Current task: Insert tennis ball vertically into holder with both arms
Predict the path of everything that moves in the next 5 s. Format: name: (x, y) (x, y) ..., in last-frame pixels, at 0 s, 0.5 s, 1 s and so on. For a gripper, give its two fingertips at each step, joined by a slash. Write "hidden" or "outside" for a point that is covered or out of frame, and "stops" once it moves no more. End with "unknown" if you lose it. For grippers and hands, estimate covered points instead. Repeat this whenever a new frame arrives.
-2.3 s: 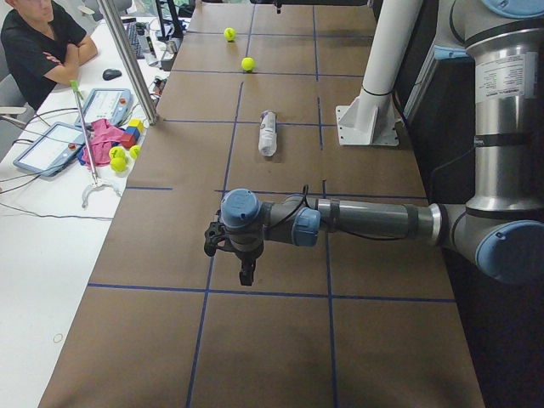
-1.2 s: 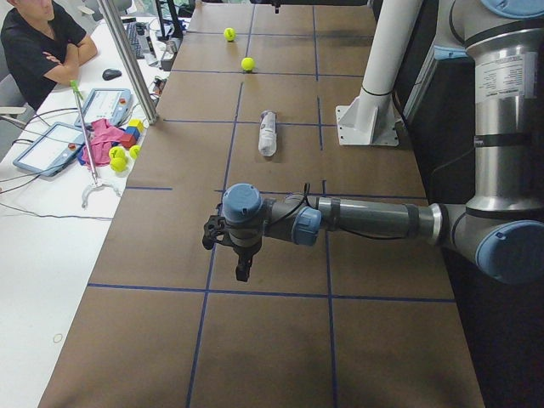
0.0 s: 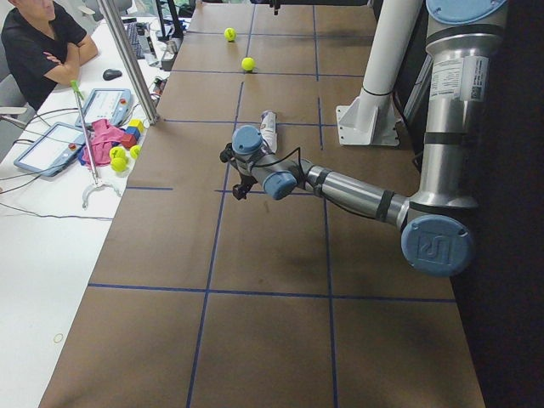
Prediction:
robot's left gripper: (244, 199)/(262, 183) (260, 156)/(277, 143) (259, 140)/(279, 133) (254, 125)/(275, 123) (255, 114)/(275, 114) (254, 108)/(273, 111) (259, 112)/(278, 115) (260, 112)/(279, 115) (259, 115)/(278, 119) (259, 119)/(277, 122) (258, 123)/(276, 126)

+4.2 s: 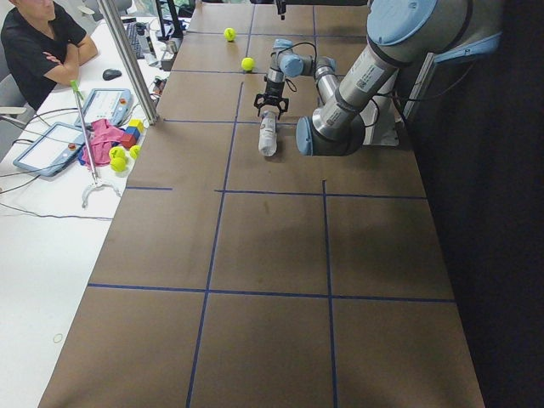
clear tennis ball can: (268, 133) (268, 134) (269, 134) (269, 134) (268, 132) (264, 110) (259, 92) (257, 82) (258, 78) (256, 89) (258, 95)
robot's left gripper: (259, 117)/(278, 120) (258, 121)/(276, 124) (259, 123)/(277, 127) (262, 125)/(277, 128) (260, 122)/(273, 125) (257, 100)/(270, 104) (249, 70)/(262, 74) (247, 60)/(261, 60) (248, 59)/(263, 57) (247, 75)/(262, 72) (254, 85)/(269, 83)
robot's right gripper: (283, 21)/(280, 16) (283, 21)/(280, 16) (283, 21)/(280, 16) (283, 21)/(280, 16) (283, 21)/(279, 16) (282, 21)/(279, 16) (281, 21)/(277, 16) (279, 20)/(275, 16) (279, 20)/(274, 15) (269, 19)/(266, 15) (256, 29)/(254, 24)

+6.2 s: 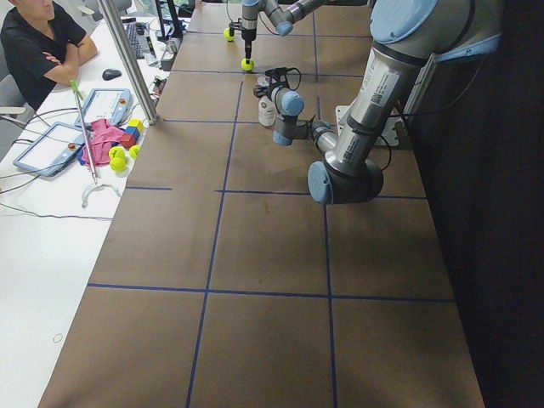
yellow tennis ball: (247, 64) (247, 64) (247, 64) (243, 57) (240, 52) (246, 58) (253, 64) (261, 69) (265, 96) (267, 110) (267, 114)
robot's right gripper: (248, 65)/(248, 56) (249, 68)/(248, 59) (247, 71)/(246, 62) (243, 63)/(242, 57) (234, 56)/(236, 51) (239, 63)/(243, 59) (252, 72)/(255, 68) (258, 75)/(262, 70) (261, 77)/(264, 72) (260, 76)/(265, 69) (252, 61)/(255, 53)

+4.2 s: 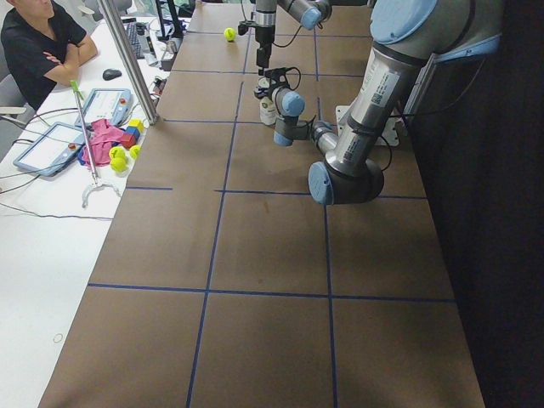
yellow tennis ball: (266, 107) (267, 111) (268, 116) stops
robot's right gripper: (261, 77)/(265, 71) (258, 72)/(263, 65) (248, 53)/(249, 44) (235, 38)/(235, 27) (228, 31)/(227, 22) (231, 33)/(230, 24) (234, 40)/(233, 30) (233, 40)/(231, 30) (232, 41)/(230, 30) (231, 41)/(229, 34) (220, 41)/(220, 34)

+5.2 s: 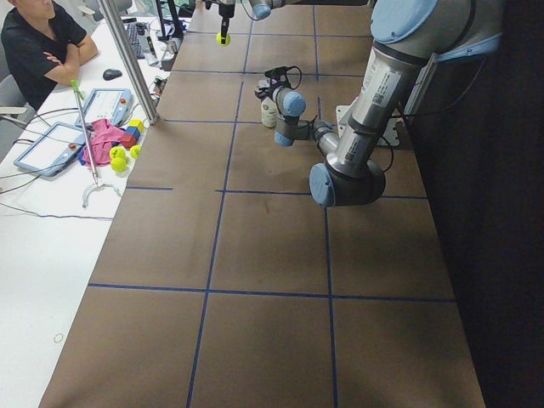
yellow tennis ball: (223, 38) (249, 49) (261, 60) (267, 72) (267, 87) (268, 101) (268, 107) stops
robot's left gripper: (258, 88)/(274, 84) (258, 88)/(275, 84) (258, 89)/(275, 84) (258, 89)/(275, 84) (258, 89)/(275, 84) (258, 89)/(275, 84) (257, 94)/(276, 88) (262, 98)/(281, 92) (247, 114)/(267, 107) (217, 144)/(233, 132) (193, 182)/(206, 166)
robot's right gripper: (222, 44)/(224, 39) (248, 52)/(252, 49) (264, 69)/(268, 66) (264, 78)/(268, 74) (262, 82)/(267, 77) (262, 79)/(268, 74) (248, 60)/(254, 56) (236, 39)/(242, 35) (237, 28)/(239, 21) (234, 14)/(233, 5) (234, 4)/outside

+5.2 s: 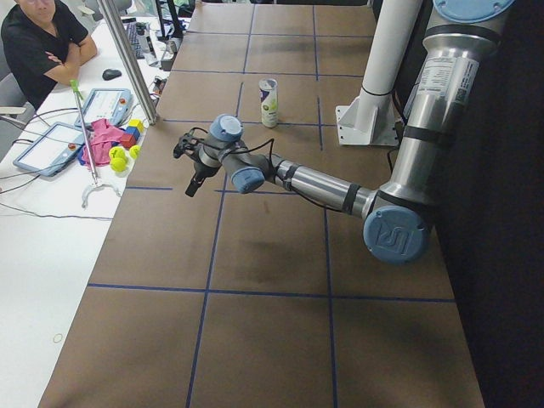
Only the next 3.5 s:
robot's left gripper: (190, 199)/(201, 179) (195, 228)/(203, 203) (217, 241)/(221, 214) (230, 259)/(233, 232) (237, 261)/(239, 233) (235, 267)/(241, 239) (228, 263)/(236, 235) (234, 264)/(240, 236)
robot's right gripper: (235, 3)/outside (237, 5)/outside (239, 6)/outside (241, 6)/outside (244, 9)/(244, 1) (246, 14)/(246, 6) (251, 18)/(252, 11) (261, 19)/(261, 12)

